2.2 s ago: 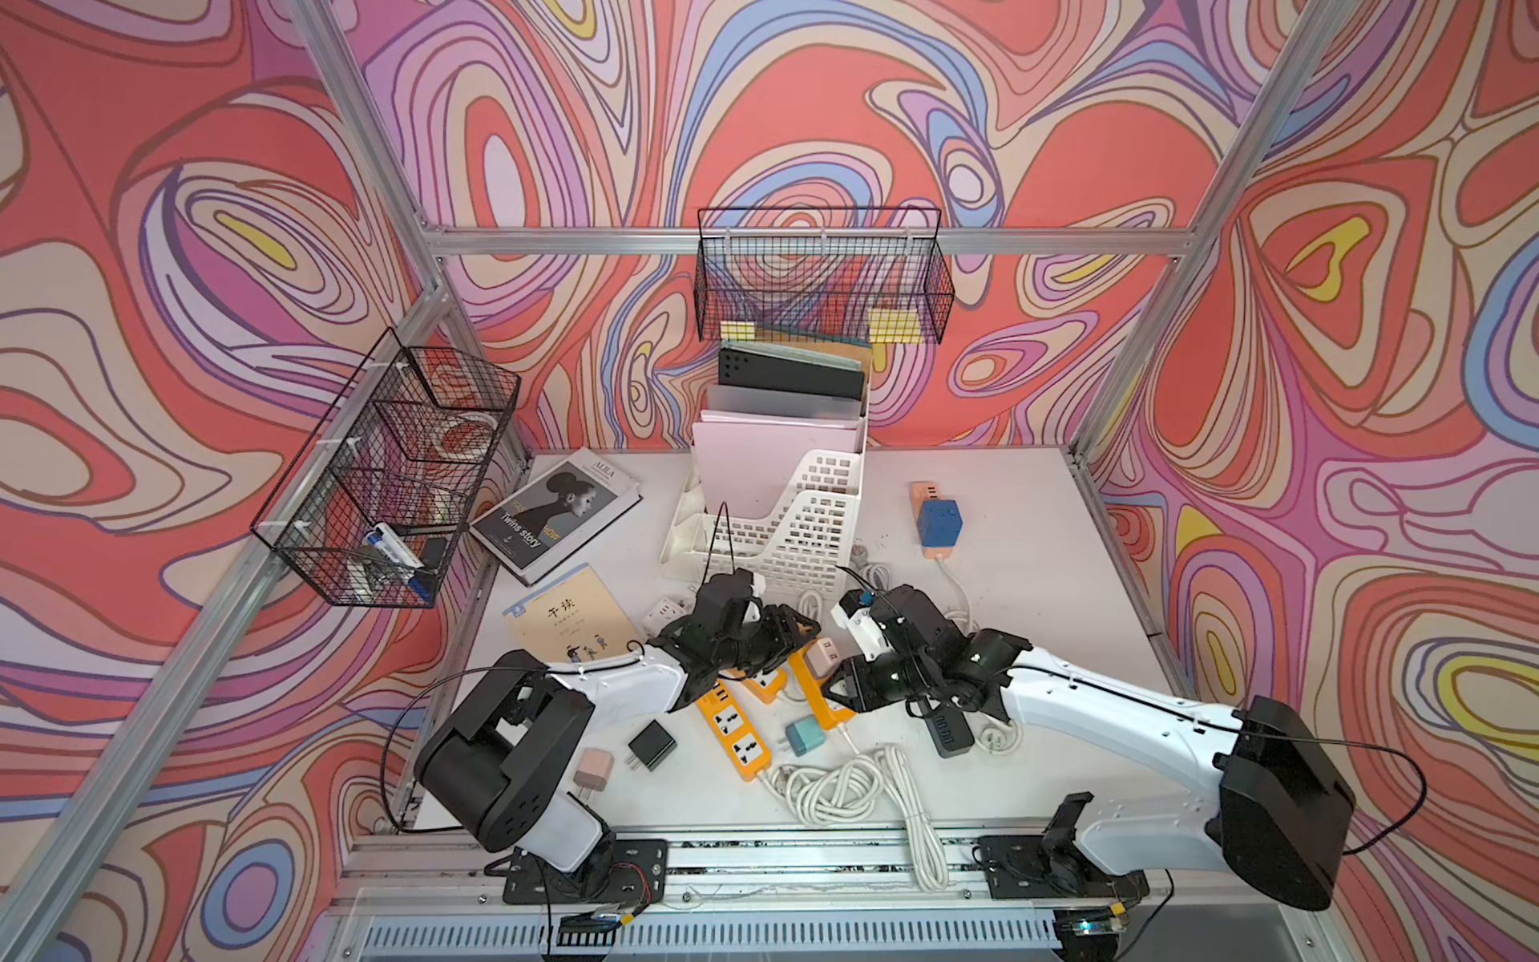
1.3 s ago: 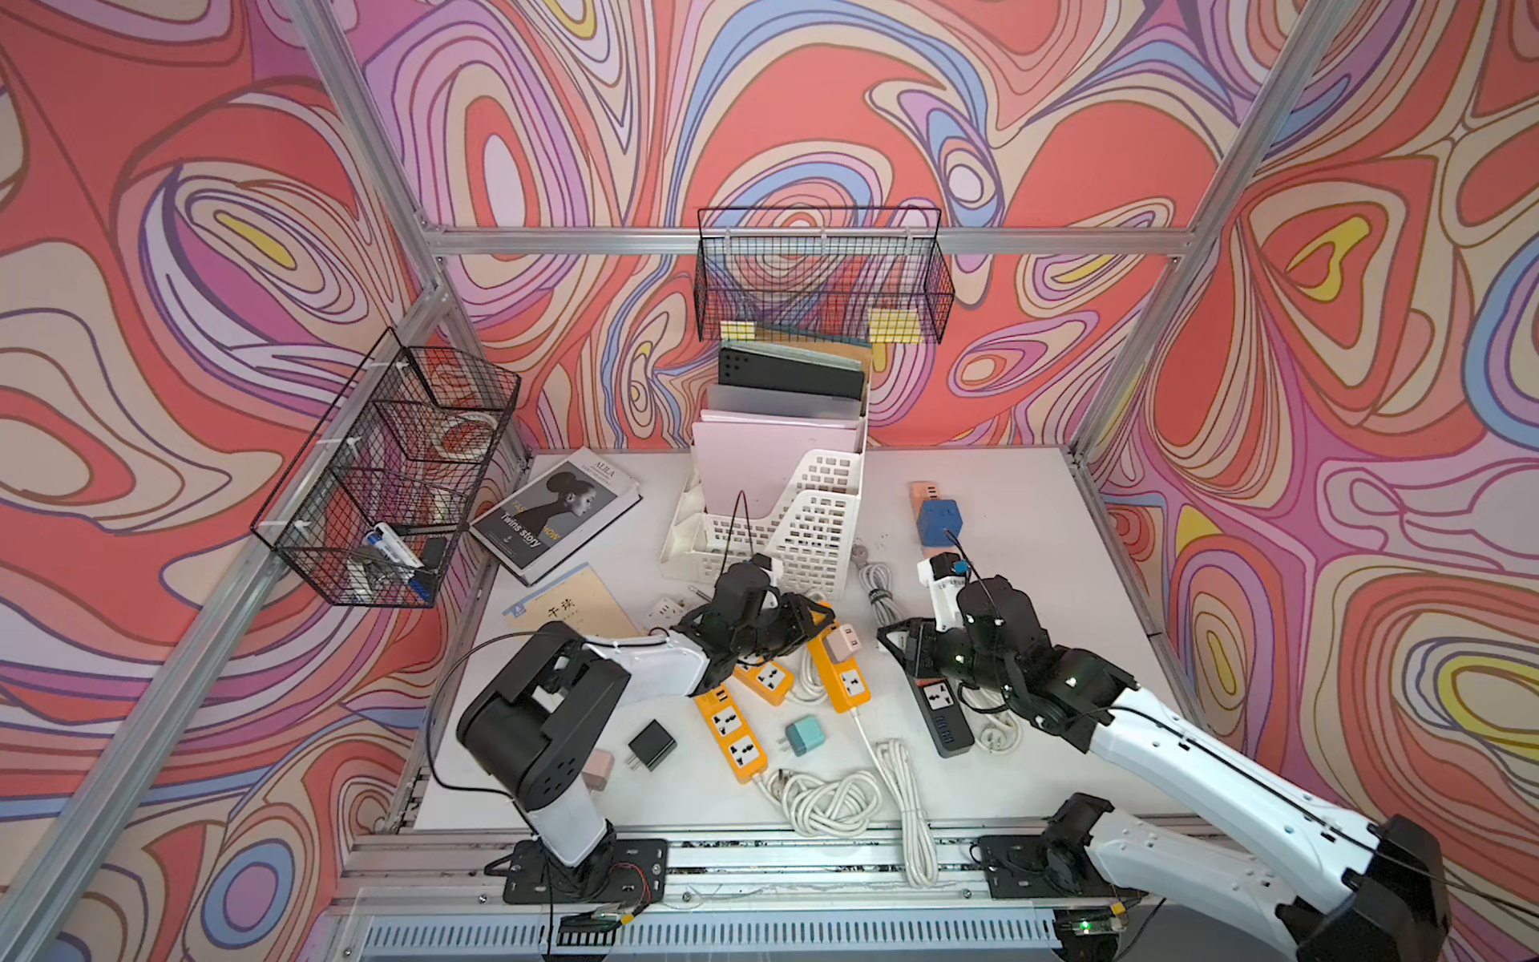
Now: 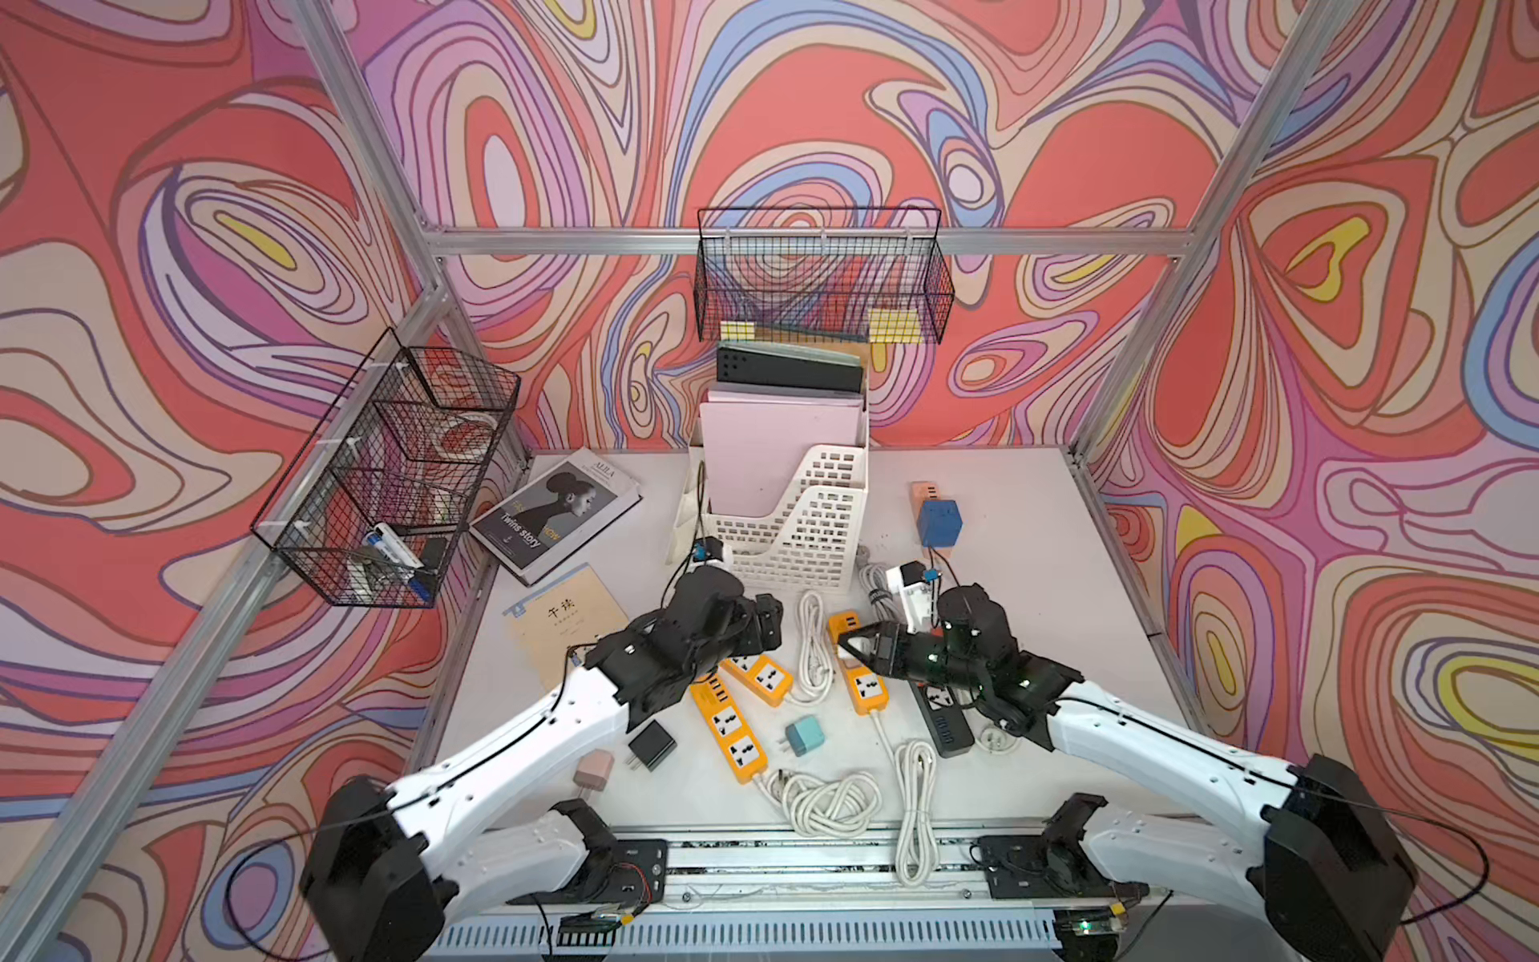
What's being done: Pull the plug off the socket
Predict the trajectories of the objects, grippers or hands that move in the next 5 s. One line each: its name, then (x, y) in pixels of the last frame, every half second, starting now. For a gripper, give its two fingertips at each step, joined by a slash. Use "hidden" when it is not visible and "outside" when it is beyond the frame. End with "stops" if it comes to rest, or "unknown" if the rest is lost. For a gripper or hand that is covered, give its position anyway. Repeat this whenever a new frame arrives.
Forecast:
robot's left gripper: (731, 612)/(781, 606) (612, 614)/(675, 601) (599, 637)/(661, 623) (644, 639)/(696, 628) (785, 667)/(822, 647) (789, 674)/(821, 646) (767, 674)/(800, 644) (781, 665)/(815, 637) (826, 625)/(857, 609) (836, 624)/(849, 618) (850, 621)/(865, 615)
robot's right gripper: (839, 640)/(847, 642) (678, 673)/(688, 671) (637, 691)/(660, 685) (725, 644)/(752, 633) (867, 629)/(897, 631) (836, 634)/(869, 633) (834, 642)/(853, 639) (851, 641)/(865, 638) (850, 643)/(863, 638) (848, 644)/(860, 641) (894, 627)/(906, 624)

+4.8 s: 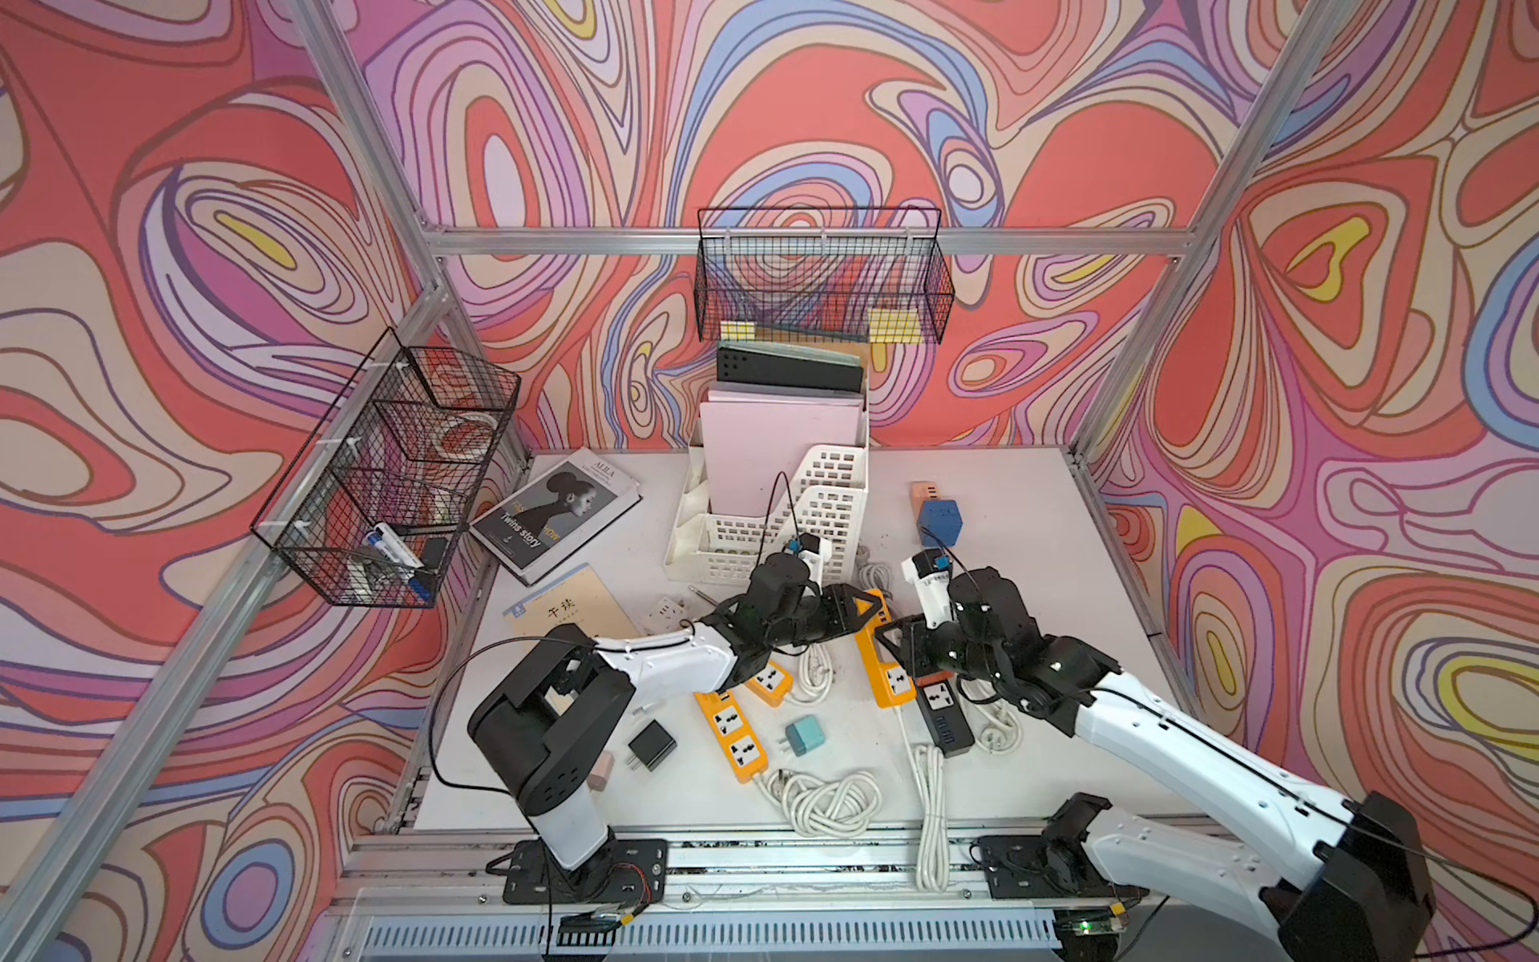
robot's left gripper: (864, 608)/(878, 604) (852, 620)/(868, 612) (780, 603)/(827, 593) (630, 622)/(691, 615) (620, 656)/(682, 655) (616, 662)/(679, 666) (632, 680)/(688, 683) (694, 690)/(737, 683) (742, 703)/(772, 676) (754, 706)/(783, 676) (753, 696)/(780, 665)
robot's right gripper: (876, 633)/(889, 630) (896, 633)/(909, 632) (881, 632)/(890, 634) (732, 644)/(741, 646) (646, 677)/(659, 677) (634, 692)/(664, 690) (690, 665)/(722, 654) (865, 642)/(918, 642) (916, 655)/(975, 665) (894, 653)/(952, 643) (899, 658)/(939, 643)

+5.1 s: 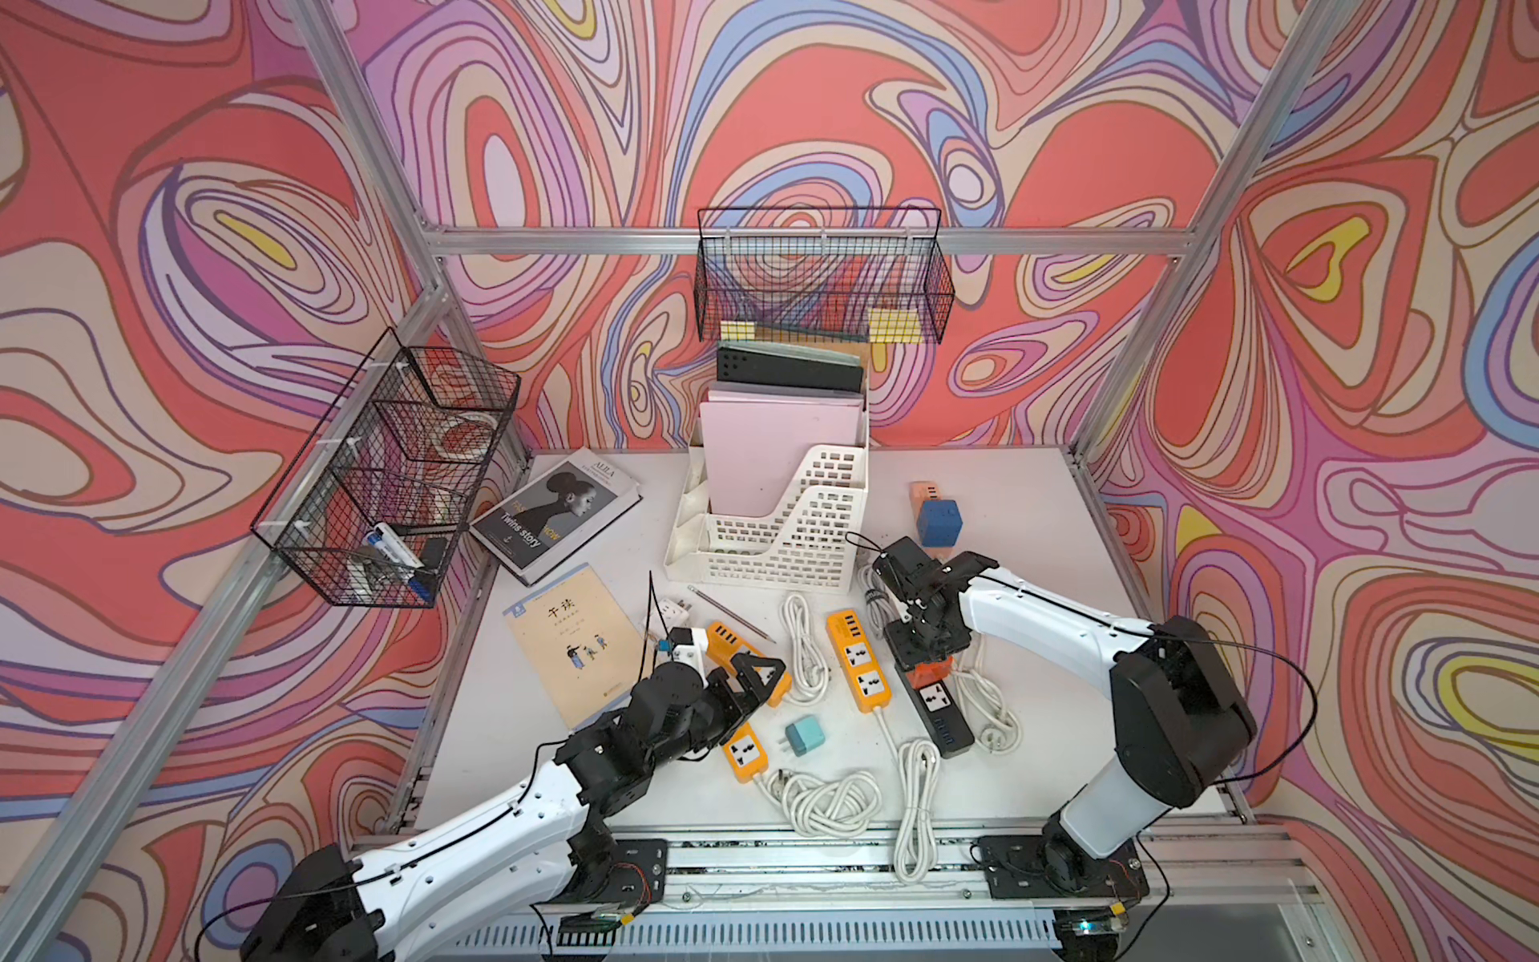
black power strip: (933, 702) (925, 693) (914, 682) (906, 682) (909, 681) (920, 676) (922, 665) (922, 654) (923, 646) (917, 651) (904, 637)
red cube plug: (923, 661) (931, 652) (935, 641) (929, 642) (938, 644) (955, 640) (961, 633) (963, 623) (964, 615) (959, 625) (967, 598)
robot's left gripper: (755, 696)/(783, 665) (816, 681)/(851, 661) (885, 682)/(927, 683) (911, 684)/(925, 683) (921, 690)/(936, 687) (926, 679)/(942, 677) (925, 678)/(941, 680) (931, 670)/(948, 671) (926, 651)/(942, 652) (930, 663)/(945, 665) (904, 642)/(920, 643)
robot's right gripper: (901, 660)/(935, 647) (913, 632)/(949, 630) (913, 627)/(945, 635) (910, 623)/(941, 633) (929, 626)/(960, 641) (936, 619)/(964, 634) (945, 624)/(970, 641) (953, 615)/(978, 636) (950, 591)/(975, 612) (960, 608)/(986, 631) (920, 593)/(950, 611)

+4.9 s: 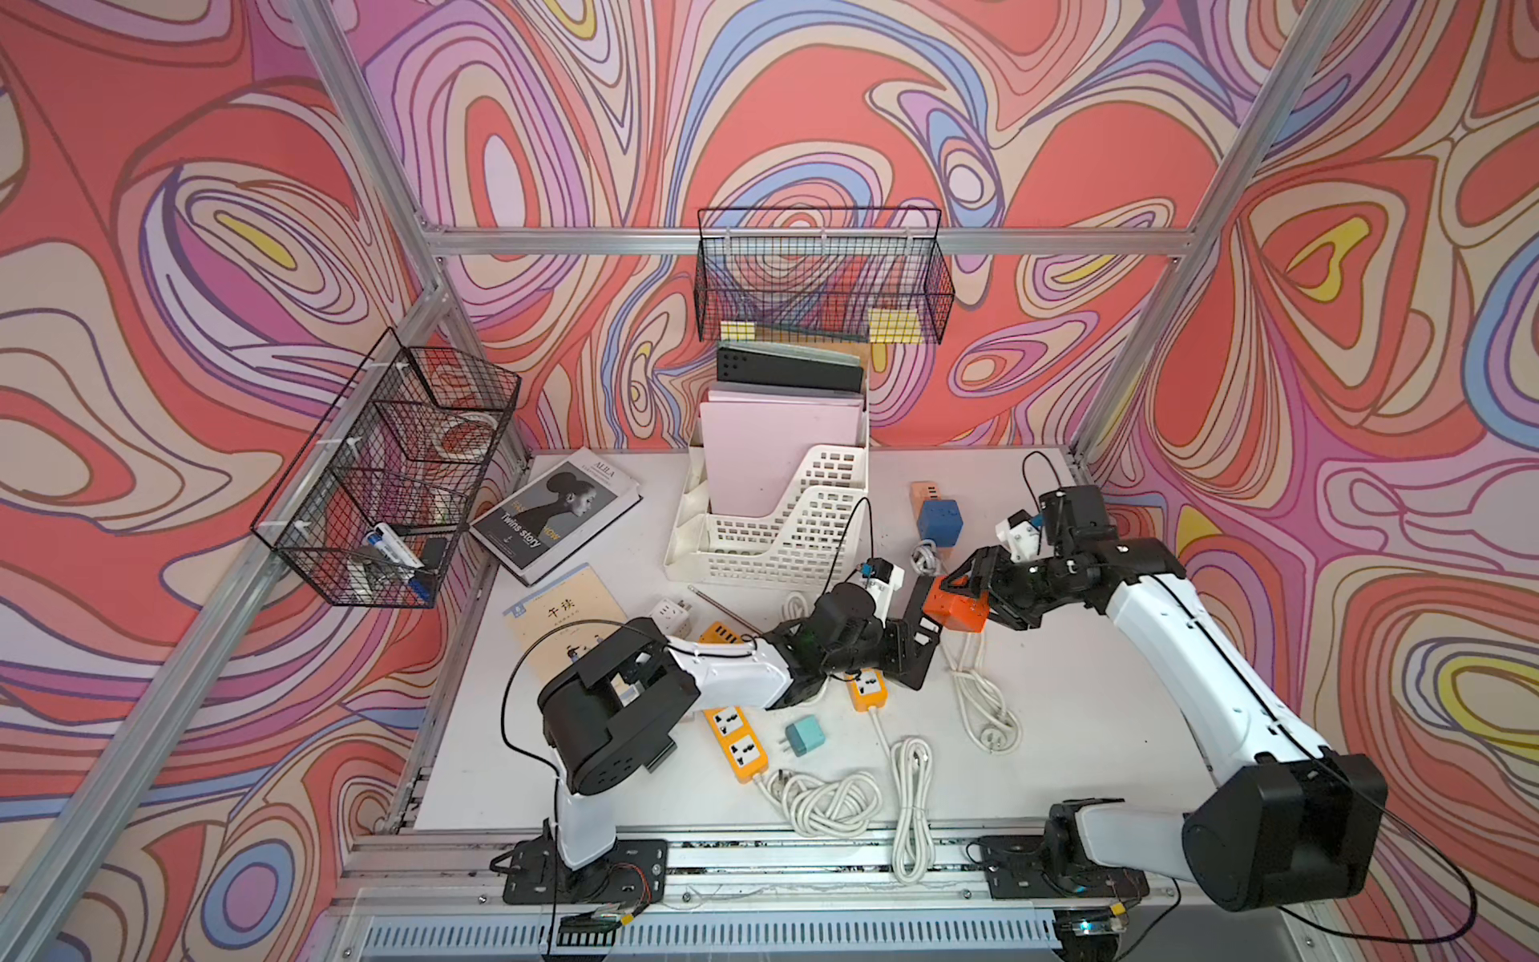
black power strip: (914, 635) (875, 645) (916, 665) stops
red cube plug: (957, 606) (993, 575) (982, 597) (951, 607) (873, 639) (776, 662) (703, 652) (662, 638) (668, 635) (678, 633) (681, 633)
robot's left gripper: (919, 639)/(935, 641) (876, 652)/(892, 651) (913, 666)/(938, 660) (835, 651)/(879, 653) (715, 646)/(773, 639) (653, 639)/(718, 628) (591, 641)/(662, 628) (566, 653)/(639, 640) (575, 652)/(647, 639) (611, 651)/(679, 641) (652, 659)/(717, 656)
robot's right gripper: (941, 585)/(967, 606) (982, 559)/(1007, 582) (972, 578)/(996, 600) (959, 581)/(977, 602) (861, 629)/(873, 647) (757, 657)/(782, 665) (679, 645)/(708, 649) (638, 628)/(671, 635) (689, 615)/(733, 609) (927, 559)/(975, 571) (933, 540)/(983, 554)

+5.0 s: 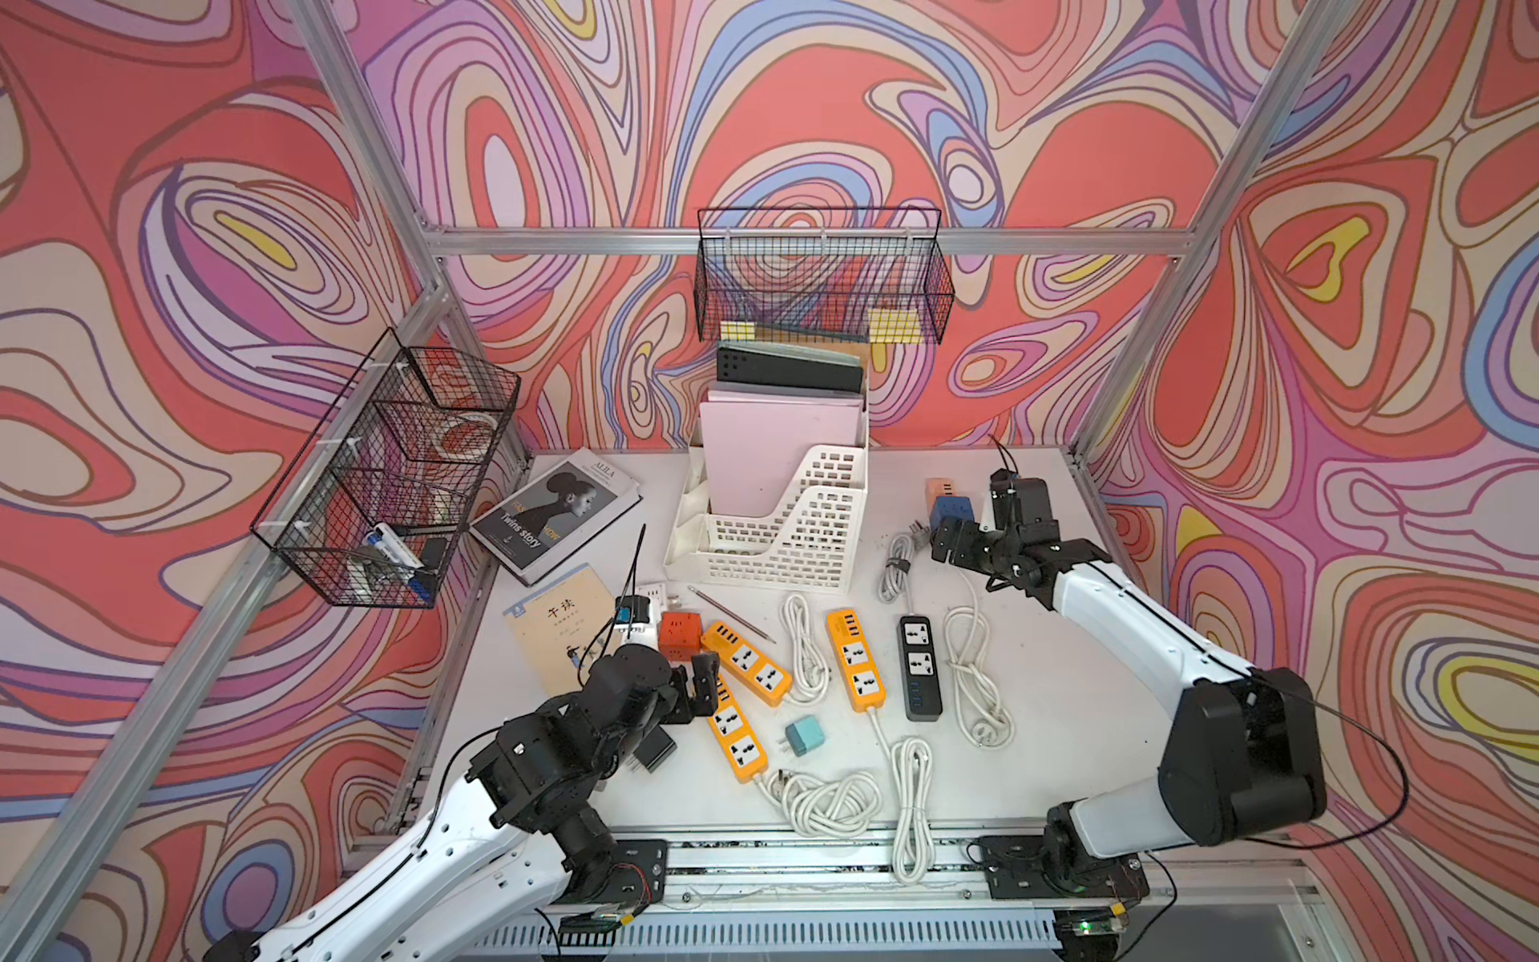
blue cube plug: (952, 517) (952, 517) (952, 517) (967, 544) (969, 584) (898, 641) (844, 670) (834, 666) (853, 615) (882, 610) (877, 604)
pink power strip: (943, 515) (943, 515) (943, 515) (959, 536) (945, 560) (859, 617) (807, 657) (793, 664) (772, 682) (779, 669) (782, 668)
coiled white cord: (976, 683) (976, 683) (976, 683) (976, 702) (976, 726) (968, 737) stops
robot's left gripper: (652, 659)/(717, 656) (632, 665)/(697, 658) (632, 664)/(697, 652) (657, 655)/(711, 641) (740, 646)/(783, 631) (779, 617)/(813, 597) (764, 642)/(797, 622) (785, 642)/(796, 633) (749, 659)/(763, 650) (764, 642)/(777, 635) (771, 643)/(783, 637)
robot's right gripper: (933, 537)/(984, 551) (929, 513)/(979, 516) (933, 516)/(963, 517) (958, 529)/(992, 532) (959, 570)/(991, 573) (879, 638)/(901, 623) (818, 678)/(837, 655) (811, 678)/(833, 657) (838, 609)/(861, 601) (868, 594)/(883, 612) (860, 588)/(880, 607)

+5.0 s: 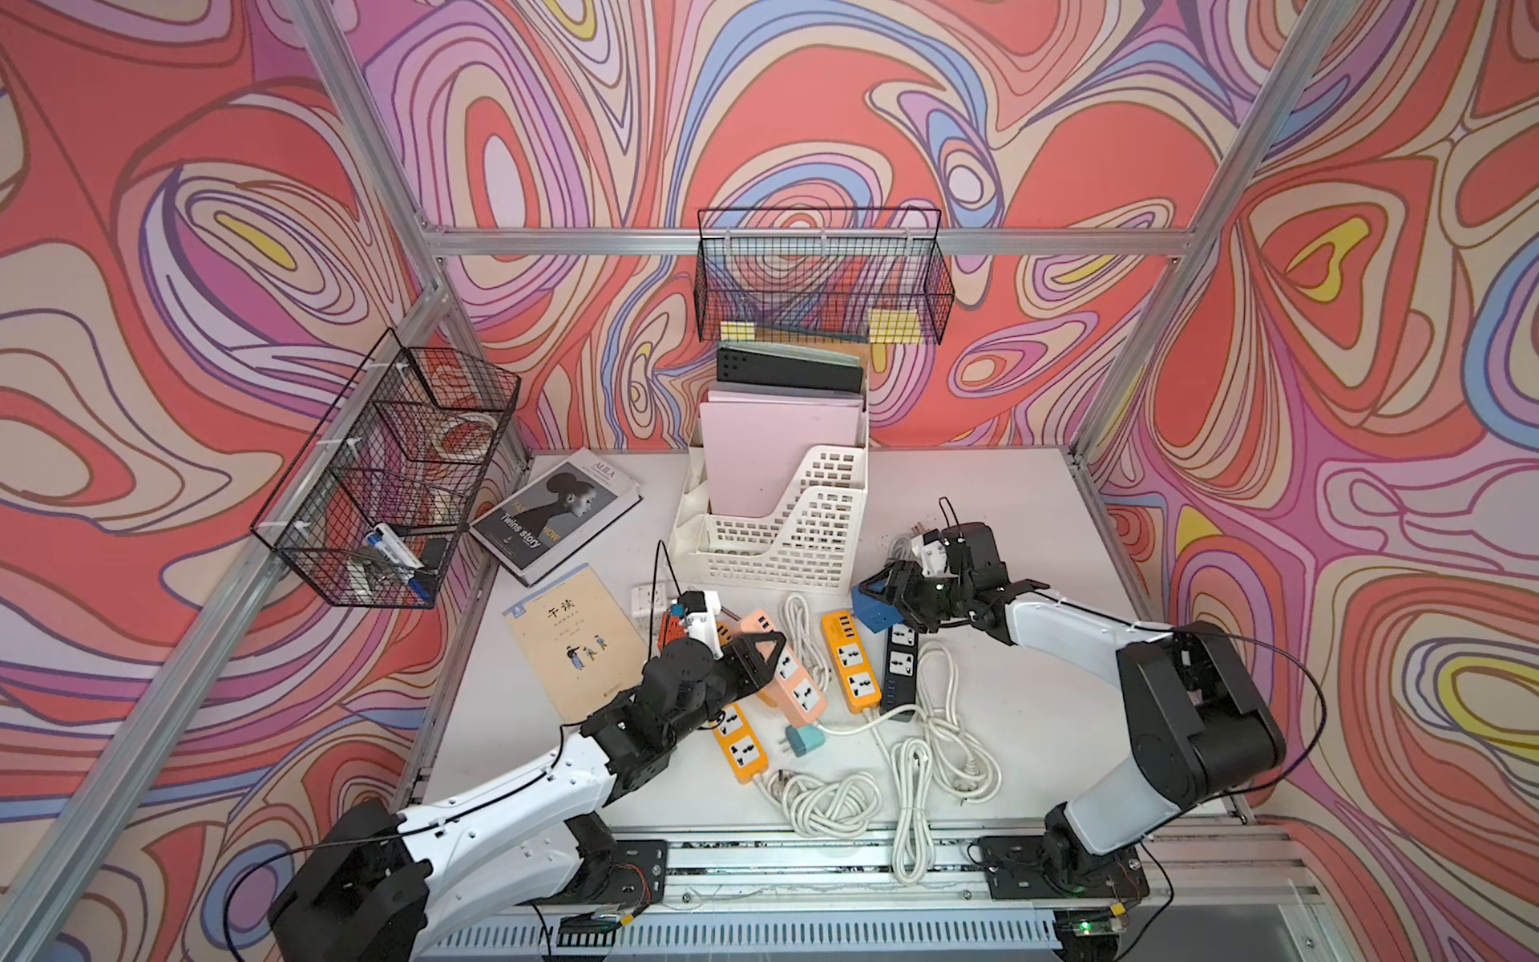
pink power strip: (782, 669) (787, 666) (796, 659) (808, 625) (808, 628) (822, 622) (931, 580) (981, 575) stops
robot's left gripper: (770, 643)/(783, 637) (774, 643)/(787, 636) (779, 634)/(791, 628) (799, 604)/(812, 597) (799, 609)/(812, 602) (791, 607)/(814, 593) (701, 631)/(744, 609) (658, 649)/(714, 629) (647, 639)/(708, 623) (642, 640)/(704, 625) (633, 634)/(698, 621)
robot's right gripper: (861, 587)/(880, 606) (856, 583)/(886, 605) (888, 550)/(917, 558) (805, 645)/(845, 619) (790, 654)/(822, 628) (796, 648)/(815, 632) (913, 583)/(937, 585) (962, 579)/(985, 590) (960, 579)/(986, 587) (960, 554)/(1006, 566) (1036, 535)/(1098, 560)

